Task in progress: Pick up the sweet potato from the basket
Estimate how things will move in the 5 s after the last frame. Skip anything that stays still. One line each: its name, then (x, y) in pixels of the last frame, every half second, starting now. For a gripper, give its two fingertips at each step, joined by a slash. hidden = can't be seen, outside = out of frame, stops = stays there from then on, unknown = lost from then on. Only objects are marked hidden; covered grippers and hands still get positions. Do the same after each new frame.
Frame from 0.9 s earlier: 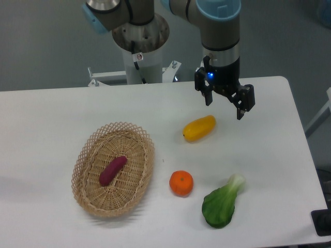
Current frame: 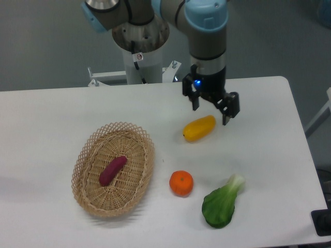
purple sweet potato: (113, 171) (113, 171) (113, 171) (113, 171) (113, 171) (113, 171) (112, 172) (131, 166) (176, 150) (220, 135) (245, 127)
gripper: (226, 121)/(199, 108) (183, 143)/(154, 133) (141, 159)/(114, 148) (131, 167)/(108, 154) (127, 169)/(105, 155) (124, 173)/(104, 159) (117, 170)/(112, 167) (118, 175)/(113, 172) (159, 175)/(153, 172) (233, 137)/(227, 133) (262, 120)/(256, 117)

